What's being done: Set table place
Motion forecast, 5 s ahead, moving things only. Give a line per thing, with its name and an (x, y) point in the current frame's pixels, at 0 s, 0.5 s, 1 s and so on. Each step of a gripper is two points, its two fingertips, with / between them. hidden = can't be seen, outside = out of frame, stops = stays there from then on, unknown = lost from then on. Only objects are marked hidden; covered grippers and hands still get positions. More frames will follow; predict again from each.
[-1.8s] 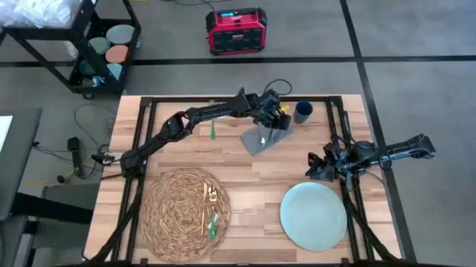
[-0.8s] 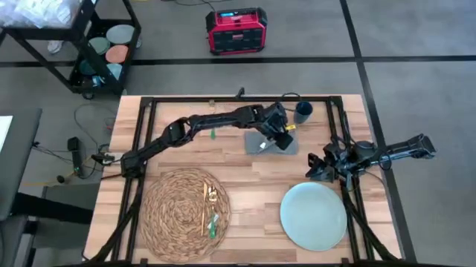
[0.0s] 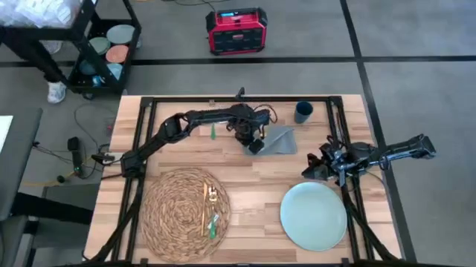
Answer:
grey folded napkin: (269, 141) (244, 139) stops
left gripper: (248, 145)/(251, 144) (227, 144)/(230, 144) (231, 135)/(238, 135) (235, 126)/(245, 127) (237, 122)/(250, 122) (238, 123)/(248, 123) (241, 125)/(244, 124) (241, 129)/(245, 129) (246, 129)/(255, 130) (245, 130)/(253, 130) (234, 127)/(244, 128)

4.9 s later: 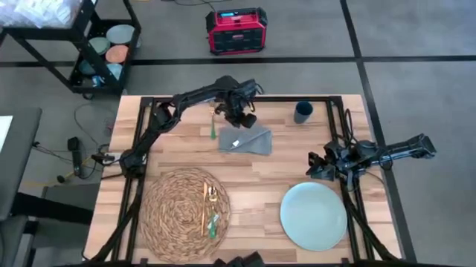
left gripper: (234, 127)/(244, 127) (234, 130)/(243, 130) (234, 133)/(242, 134) (234, 137)/(242, 137) (236, 140)/(245, 140) (235, 139)/(244, 139) (237, 139)/(244, 139) (237, 138)/(242, 138) (240, 144)/(245, 144) (246, 151)/(250, 150) (244, 156)/(251, 154)

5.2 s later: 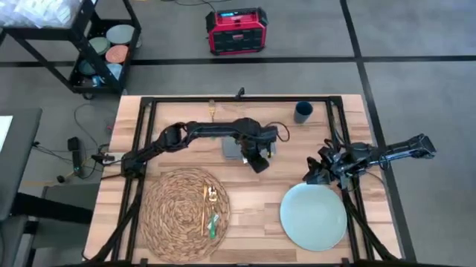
left gripper: (244, 158)/(253, 156) (245, 124)/(257, 124) (240, 126)/(251, 126) (239, 127)/(249, 128) (240, 128)/(250, 128) (229, 124)/(239, 125) (217, 120)/(226, 120) (238, 122)/(248, 122) (250, 124)/(260, 122) (234, 120)/(245, 119) (228, 126)/(238, 126)
right gripper: (303, 178)/(304, 180) (303, 178)/(304, 180) (302, 177)/(303, 179) (302, 176)/(303, 178) (302, 175)/(303, 177) (302, 174)/(303, 176) (300, 169)/(301, 171) (296, 164)/(296, 166) (295, 169)/(296, 172) (298, 177)/(299, 179) (299, 179)/(300, 181)

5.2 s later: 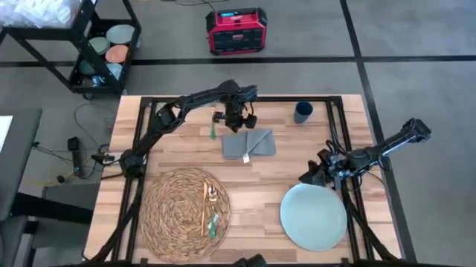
grey folded napkin: (248, 144) (248, 144) (248, 144) (248, 145) (237, 149) (227, 139) stops
left gripper: (231, 131)/(239, 131) (247, 138)/(256, 138) (232, 136)/(241, 136) (234, 145)/(237, 145) (223, 147)/(226, 147) (215, 131)/(220, 131) (223, 125)/(229, 125) (223, 124)/(229, 124) (234, 131)/(239, 131) (241, 144)/(247, 141) (227, 123)/(234, 121)
right gripper: (298, 178)/(300, 180) (300, 180)/(301, 182) (303, 188)/(305, 190) stops

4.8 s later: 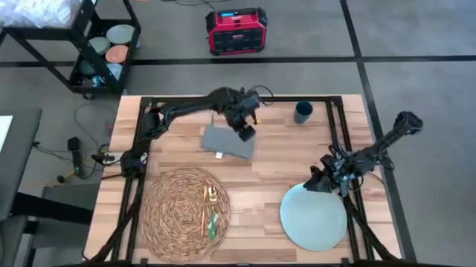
grey folded napkin: (228, 142) (228, 142) (228, 142) (228, 142) (229, 142) (229, 142) (230, 140) (232, 132) stops
round woven placemat: (185, 215) (185, 215) (185, 215) (185, 215) (186, 216) (187, 217) (205, 203) (213, 185) (215, 185) (220, 184) (225, 183)
gold knife: (204, 208) (204, 208) (204, 208) (204, 208) (205, 210) (205, 211) (224, 203) (231, 183) (232, 183) (237, 181) (243, 179)
gold spoon with green handle: (213, 212) (213, 212) (213, 212) (213, 212) (213, 214) (214, 215) (230, 208) (239, 187) (240, 187) (245, 185) (251, 183)
left gripper: (234, 131)/(240, 128) (216, 113)/(225, 111) (204, 125)/(211, 122) (183, 159)/(189, 156) (189, 177)/(193, 175) (194, 195)/(197, 193) (213, 181)/(216, 179) (220, 163)/(222, 161) (214, 174)/(217, 172) (219, 179)/(222, 176) (223, 183)/(226, 181)
right gripper: (303, 185)/(304, 188) (300, 189)/(302, 191) (300, 189)/(302, 191) (303, 194)/(304, 196) (304, 196)/(306, 198) stops

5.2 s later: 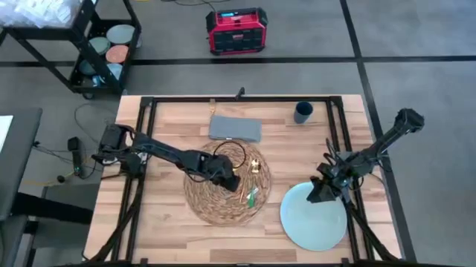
grey folded napkin: (235, 129) (235, 129) (235, 129) (235, 129) (235, 129) (235, 129) (235, 129) (234, 128) (232, 127) (219, 125) (194, 138)
round woven placemat: (228, 182) (230, 183) (233, 184) (236, 185) stops
gold knife: (245, 179) (248, 178) (251, 178) (253, 177) stops
gold spoon with green handle: (253, 182) (256, 181) (259, 180) (261, 179) stops
left gripper: (225, 185)/(228, 182) (225, 191)/(228, 189) (225, 198)/(228, 196) (224, 198)/(228, 195) (219, 169)/(224, 167) (214, 141)/(221, 139) (211, 118)/(218, 117) (212, 119)/(217, 118) (213, 120)/(216, 119) (200, 121)/(203, 120) (176, 139)/(179, 137)
right gripper: (306, 198)/(308, 200) (307, 198)/(308, 201) (308, 199)/(309, 201) (307, 198)/(309, 200) (304, 192)/(306, 194) (301, 187)/(302, 189) (298, 182)/(300, 185) stops

